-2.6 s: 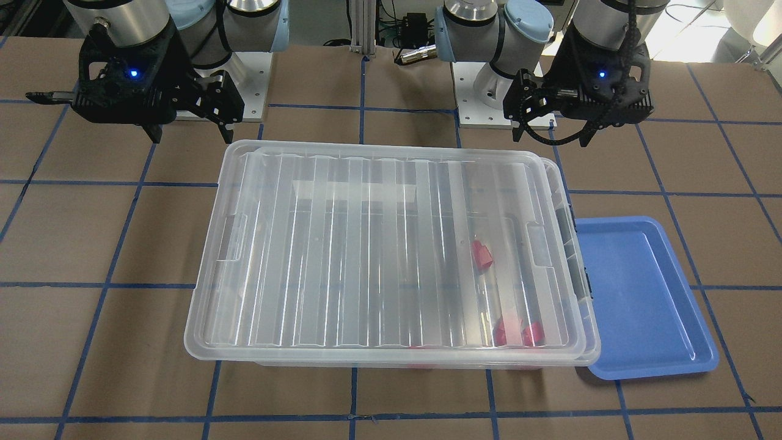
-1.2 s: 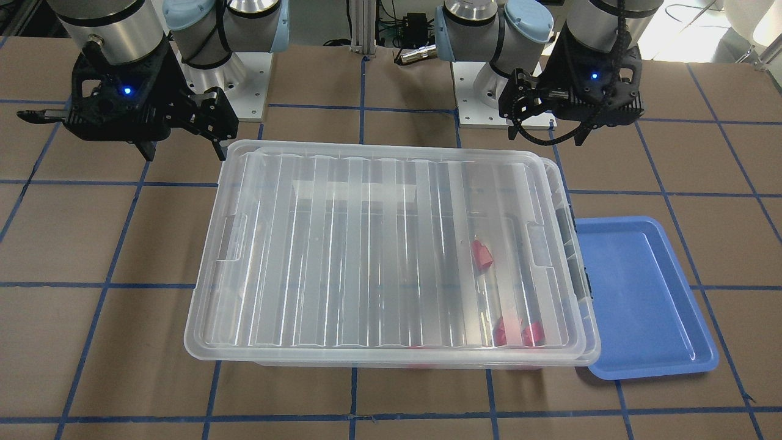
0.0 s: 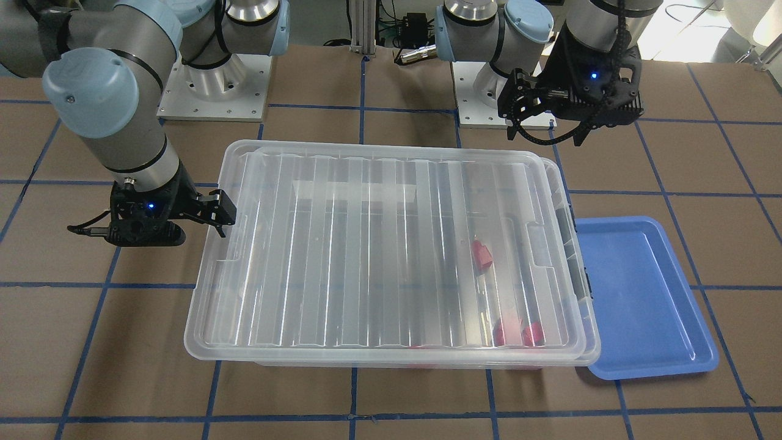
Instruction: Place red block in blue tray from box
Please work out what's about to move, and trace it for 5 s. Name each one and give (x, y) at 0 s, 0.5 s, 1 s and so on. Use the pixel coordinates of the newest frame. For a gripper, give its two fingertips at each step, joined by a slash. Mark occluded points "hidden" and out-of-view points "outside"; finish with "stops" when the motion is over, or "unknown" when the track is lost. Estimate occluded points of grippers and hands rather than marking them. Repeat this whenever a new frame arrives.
clear plastic box lid: (390, 251) (353, 251) (316, 251) (292, 250) (280, 250) (267, 250) stops
red block: (481, 254) (481, 254) (481, 254) (481, 254) (481, 254) (481, 254) (482, 256) (483, 258) (484, 259) (486, 260) (500, 254)
robot's left gripper: (572, 142)/(512, 136) (574, 143)/(513, 137) (563, 147)/(504, 140) (554, 161)/(496, 154) (542, 211)/(489, 206) (533, 242)/(485, 240) (521, 248)/(477, 252) (506, 246)/(468, 256) (499, 243)/(463, 255) (489, 251)/(465, 259) (494, 253)/(478, 257)
robot's right gripper: (220, 230)/(166, 231) (200, 233)/(144, 236) (158, 236)/(100, 237) (122, 235)/(62, 235) (105, 234)/(45, 232) (94, 231)/(33, 229) (103, 194)/(38, 194) (185, 165)/(120, 163) (228, 156)/(166, 151) stops

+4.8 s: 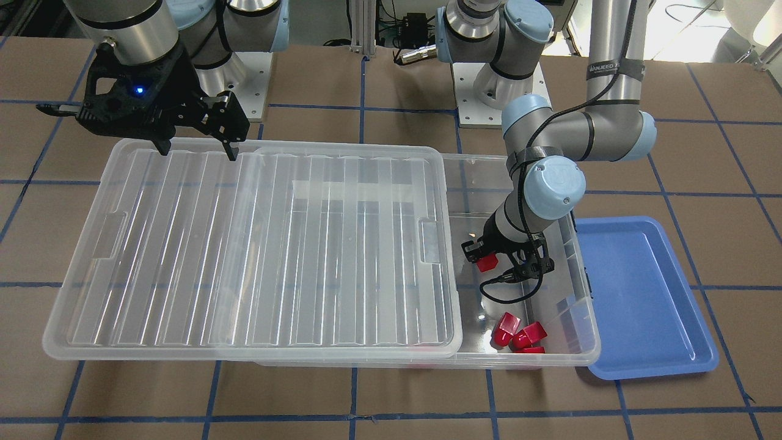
clear plastic box lid: (262, 249) (262, 249) (262, 249) (262, 249) (273, 249) (301, 249) (329, 249) (367, 249) (386, 250) stops
red block: (486, 260) (520, 243) (564, 237) (613, 263) (637, 292) (633, 294) (628, 296) stops
robot's left gripper: (486, 254)/(472, 259) (516, 238)/(498, 241) (599, 237)/(579, 237) (652, 277)/(635, 276) (635, 293)/(619, 292) (666, 286)/(625, 283) (674, 241)/(618, 233) (581, 181)/(520, 173) (569, 154)/(508, 148) stops
robot's right gripper: (232, 154)/(170, 149) (224, 156)/(162, 150) (118, 170)/(54, 165) (54, 194)/outside (70, 208)/(14, 208) (100, 219)/(45, 219) (154, 225)/(100, 228) (194, 225)/(141, 228) (203, 226)/(148, 230) (201, 169)/(135, 171) (234, 139)/(169, 139)

